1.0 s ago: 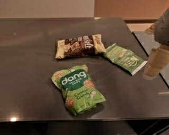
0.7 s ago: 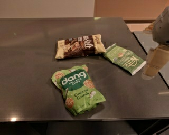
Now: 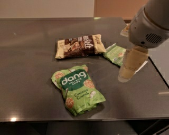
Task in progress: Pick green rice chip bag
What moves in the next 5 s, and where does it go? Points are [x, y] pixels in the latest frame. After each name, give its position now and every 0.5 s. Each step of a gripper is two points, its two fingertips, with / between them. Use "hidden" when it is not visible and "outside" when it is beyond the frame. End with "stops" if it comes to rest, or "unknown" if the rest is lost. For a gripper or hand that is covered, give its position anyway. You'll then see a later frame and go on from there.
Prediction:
green Dang rice chip bag: [78, 89] [78, 89] [78, 89] [78, 89] [78, 89] [78, 89] [78, 89] [78, 89] [78, 89] [79, 85] [79, 82]
robot gripper: [122, 80]/[122, 34] [108, 85]/[108, 37] [97, 95]/[97, 46] [87, 103]/[89, 56] [79, 108]/[84, 65] [77, 109]/[84, 69] [74, 110]/[83, 72] [72, 109]/[83, 76] [72, 107]/[83, 80] [73, 101]/[83, 81] [75, 95]/[82, 83]

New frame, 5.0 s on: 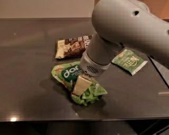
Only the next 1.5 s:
green Dang rice chip bag: [79, 82] [80, 72] [79, 60] [78, 54]
robot gripper: [75, 95]/[82, 83] [79, 84]/[84, 76] [83, 72]/[86, 65] [85, 66]/[87, 58]

